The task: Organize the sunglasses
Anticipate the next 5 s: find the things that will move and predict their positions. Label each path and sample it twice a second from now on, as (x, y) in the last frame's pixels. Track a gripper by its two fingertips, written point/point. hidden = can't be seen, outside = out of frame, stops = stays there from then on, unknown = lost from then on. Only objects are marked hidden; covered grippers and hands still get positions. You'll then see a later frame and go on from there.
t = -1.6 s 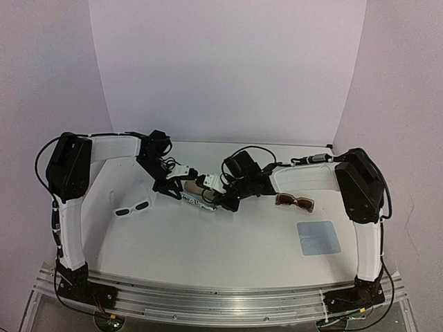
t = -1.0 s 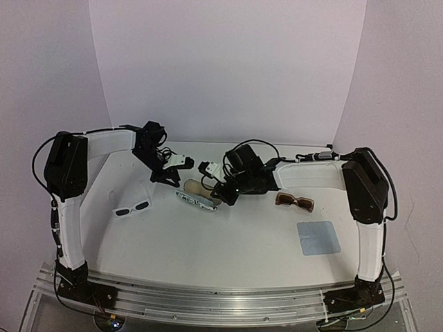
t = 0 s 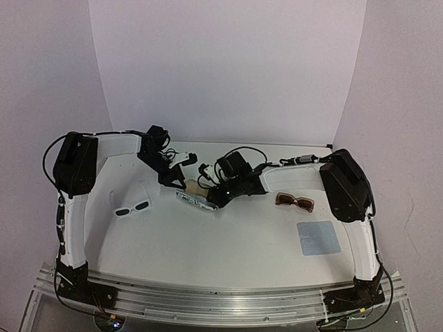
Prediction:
white sunglasses: (131, 204) (131, 204) (131, 204) (132, 204) (148, 174) (168, 154) (171, 135) (172, 133) (172, 133) (174, 137) (176, 142)
robot's left gripper: (183, 179)/(184, 187) (135, 191)/(138, 204) (127, 204)/(129, 215) (126, 211)/(126, 212) (144, 183)/(144, 183) (164, 165)/(164, 166) (168, 144)/(168, 145) (169, 142)/(169, 143) (169, 142)/(169, 143) (170, 143)/(170, 143) (155, 137)/(159, 151)
robot's right gripper: (208, 200)/(212, 197) (205, 188)/(216, 180) (205, 185)/(220, 176) (202, 185)/(222, 172) (184, 155)/(199, 149) (174, 141)/(175, 141) (194, 159)/(198, 161) (186, 131)/(189, 130) (179, 133)/(180, 132) (179, 125)/(179, 125) (182, 134)/(182, 134)

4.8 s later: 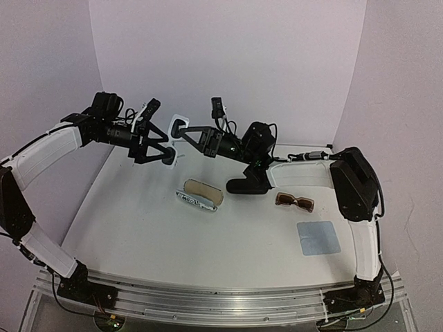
white sunglasses: (176, 142) (175, 141) (174, 140) (173, 141) (172, 142) (170, 151) (169, 179) (154, 188) stops
newsprint-pattern glasses case: (199, 195) (199, 195) (199, 195) (199, 195) (199, 195) (199, 195) (199, 195) (199, 195) (199, 195) (198, 197) (200, 222)
light blue cleaning cloth: (198, 199) (198, 199) (198, 199) (198, 199) (198, 199) (198, 199) (198, 199) (198, 199) (198, 199) (196, 200) (198, 227)
robot's left gripper: (167, 139)/(169, 153) (160, 164)/(160, 173) (175, 159)/(170, 164) (178, 145)/(173, 149) (176, 145)/(174, 148) (173, 153)/(172, 156) (170, 182)/(169, 185) (154, 191)/(153, 193) stops
robot's right gripper: (180, 132)/(180, 132) (181, 133)/(181, 133) (178, 132)/(178, 132) (180, 134)/(180, 134) (180, 133)/(180, 133) (187, 148)/(191, 146) (191, 156)/(205, 146) (189, 193)/(204, 182) (202, 183)/(216, 177) (206, 195)/(209, 193) (215, 212)/(216, 211)

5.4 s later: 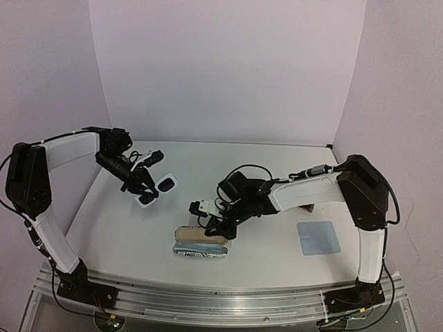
white sunglasses: (156, 191) (163, 205) (189, 220) (200, 235) (199, 243) stops
robot's left gripper: (158, 192)/(158, 195) (165, 206)/(163, 209) (192, 224)/(192, 225) (198, 242)/(198, 242) (198, 247)/(198, 247) (198, 252)/(198, 252) stops
robot's right gripper: (207, 233)/(207, 232) (203, 240)/(206, 225) (228, 219)/(238, 205) (239, 223)/(251, 213) (238, 223)/(250, 214) (236, 228)/(248, 218) (224, 241)/(235, 229) (214, 254)/(224, 234) (207, 253)/(212, 239) (207, 254)/(209, 247) (206, 266)/(207, 261)

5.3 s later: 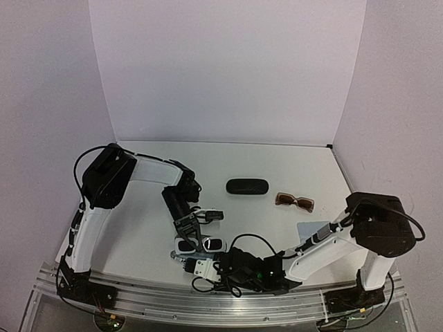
white sunglasses: (200, 245) (199, 245) (196, 251) (199, 251) (202, 252) (205, 252) (209, 251) (211, 252) (211, 252) (202, 254) (203, 251)
newsprint-pattern glasses case: (198, 252) (197, 252) (198, 250) (199, 249) (203, 247) (207, 245) (213, 241) (215, 241) (214, 243) (206, 249) (205, 244)
light blue cleaning cloth: (197, 255) (196, 255) (196, 256) (198, 254) (202, 253) (205, 251) (209, 244) (210, 244) (210, 245) (203, 252) (203, 248)
robot's left gripper: (200, 251)/(200, 250) (200, 248)/(200, 248) (196, 254)/(196, 254) (200, 254)/(200, 256) (201, 252)/(198, 257) (203, 249)/(199, 255) (201, 227)/(196, 234) (202, 221)/(196, 234) (202, 229)/(199, 234) (196, 235)/(195, 236) (194, 227)/(194, 229)
robot's right gripper: (203, 266)/(203, 264) (202, 267)/(202, 266) (203, 268)/(203, 267) (203, 266)/(203, 265) (206, 265)/(206, 264) (211, 263)/(211, 262) (214, 262)/(215, 261) (217, 263)/(217, 262) (217, 263)/(217, 262) (212, 272)/(213, 263) (210, 279)/(212, 263)

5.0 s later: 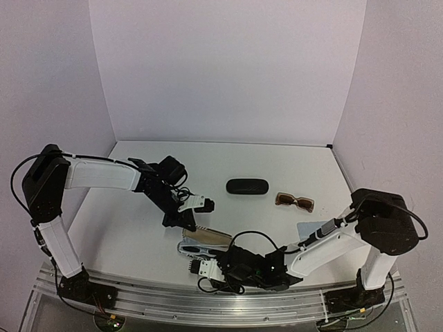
newsprint-pattern glasses case: (205, 244) (205, 242) (204, 238) (204, 244) (203, 246) (202, 247) (203, 245) (205, 245) (199, 249) stops
robot's left gripper: (194, 227)/(194, 229) (193, 226)/(193, 228) (190, 222)/(190, 223) (189, 223)/(189, 225) (189, 224)/(189, 226) (189, 226)/(189, 228) (183, 221)/(182, 245) (175, 218)/(175, 249) (179, 235)/(172, 266) (185, 230)/(179, 261) (181, 222)/(177, 255)
robot's right gripper: (209, 278)/(212, 263) (203, 269)/(208, 251) (215, 235)/(224, 226) (215, 221)/(227, 212) (209, 241)/(216, 233) (211, 241)/(213, 239) (216, 236)/(217, 234) (212, 243)/(212, 242) (210, 247)/(210, 246) (214, 245)/(214, 244) (213, 244)/(214, 243)

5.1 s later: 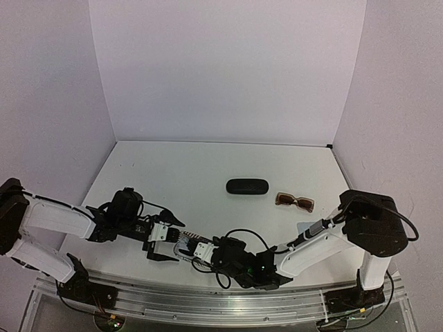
newsprint-pattern glasses case: (199, 250) (199, 251) (198, 252) (198, 252) (198, 252) (198, 252) (195, 247) (196, 246) (195, 247) (184, 260) (179, 266)
robot's left gripper: (183, 225)/(178, 257) (191, 234)/(180, 263) (191, 239)/(184, 256) (189, 241)/(183, 255) (188, 241)/(185, 252) (184, 240)/(181, 249) (180, 228)/(172, 257) (185, 235)/(175, 261) (214, 217)/(204, 240) (207, 224)/(202, 244) (201, 217)/(195, 245)
robot's right gripper: (213, 244)/(214, 243) (213, 244)/(213, 243) (212, 250)/(213, 244) (205, 252)/(212, 232) (200, 255)/(209, 228) (200, 225)/(217, 197) (215, 247)/(232, 226) (223, 249)/(242, 230) (231, 247)/(251, 230) (232, 246)/(252, 230) (230, 252)/(249, 235)

